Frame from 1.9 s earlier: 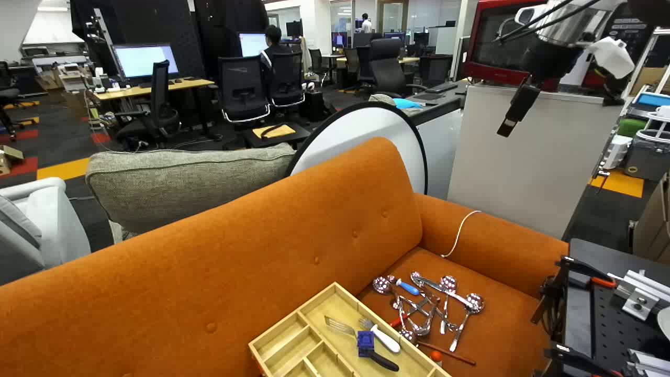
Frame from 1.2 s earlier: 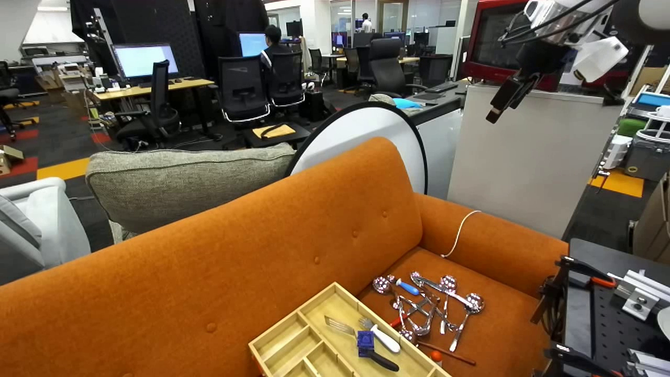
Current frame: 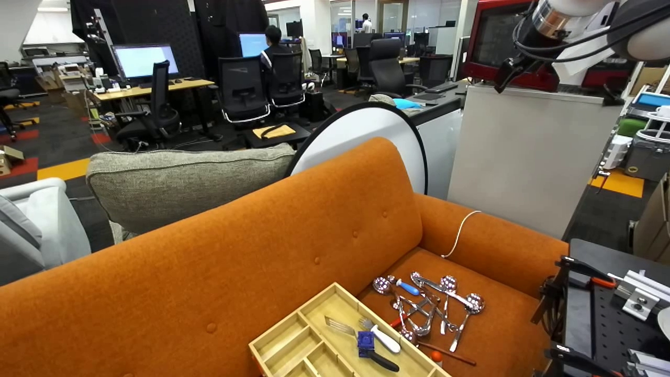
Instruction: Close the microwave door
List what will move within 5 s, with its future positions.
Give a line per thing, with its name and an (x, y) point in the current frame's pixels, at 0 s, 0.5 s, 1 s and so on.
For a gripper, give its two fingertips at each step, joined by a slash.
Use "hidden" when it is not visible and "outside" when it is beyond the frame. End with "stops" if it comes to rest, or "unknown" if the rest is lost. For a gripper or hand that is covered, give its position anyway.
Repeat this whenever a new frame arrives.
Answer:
robot gripper: (497, 91)/(500, 90) (498, 72)/(501, 71) (501, 62)/(504, 61) (505, 56)/(508, 55) (508, 54)/(511, 53) (504, 54)/(507, 53) (499, 51)/(502, 49) stops

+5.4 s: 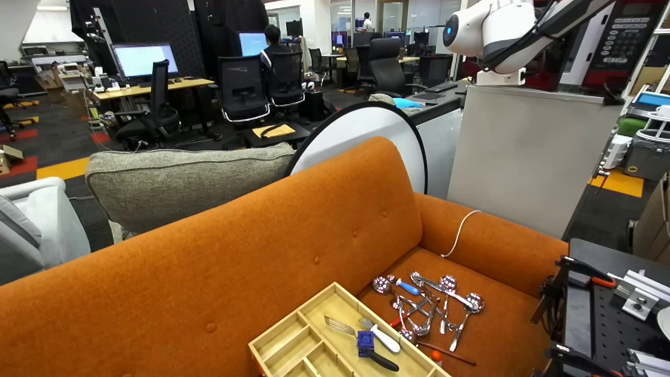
red microwave door: (514, 43) (515, 43) (521, 41) (528, 39) (534, 37) (538, 36) (541, 36) (543, 36) (551, 36) (561, 36) (569, 37)
red microwave oven: (565, 38) (565, 38) (566, 38) (567, 38) (569, 37) (570, 37) (571, 37) (574, 37) (580, 36) (589, 36) (596, 36)
robot gripper: (496, 53)/(499, 52) (500, 51)/(503, 50) (515, 49)/(518, 48) (531, 46)/(534, 45) (541, 42)/(545, 41) (550, 40)/(553, 39) (556, 37)/(560, 36) (562, 36)/(565, 35) (573, 34)/(576, 33) (588, 33)/(591, 32) (601, 31)/(604, 30)

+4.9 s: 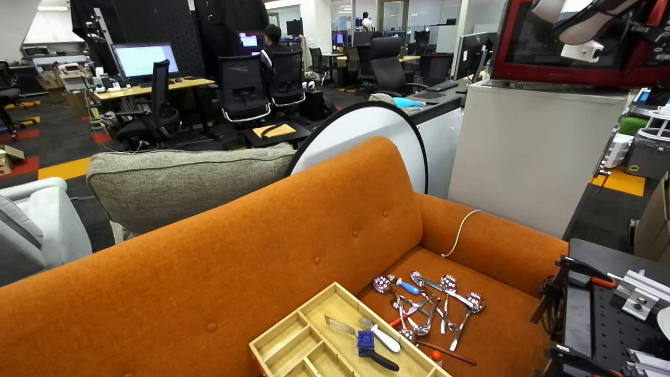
robot gripper: (601, 31)/(604, 30) (604, 29)/(607, 28) (608, 24)/(611, 23) (608, 25)/(611, 23) (607, 25)/(611, 24) (606, 26)/(609, 25) (608, 27)/(611, 26) (613, 29)/(616, 28) (616, 31)/(619, 29) (612, 35)/(615, 32) (589, 29)/(592, 27)

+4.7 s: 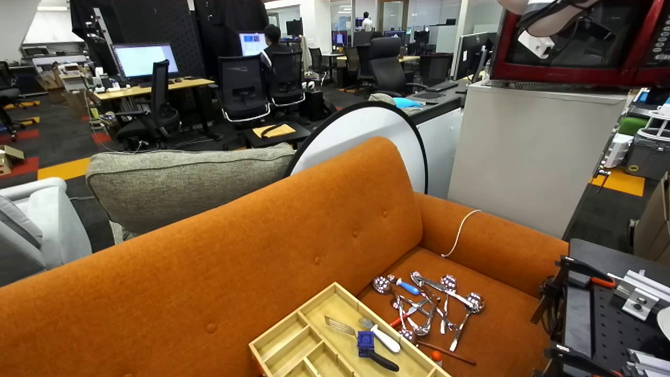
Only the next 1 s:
robot gripper: (606, 38)/(609, 36) (574, 21)/(577, 19) (546, 16)/(550, 14)

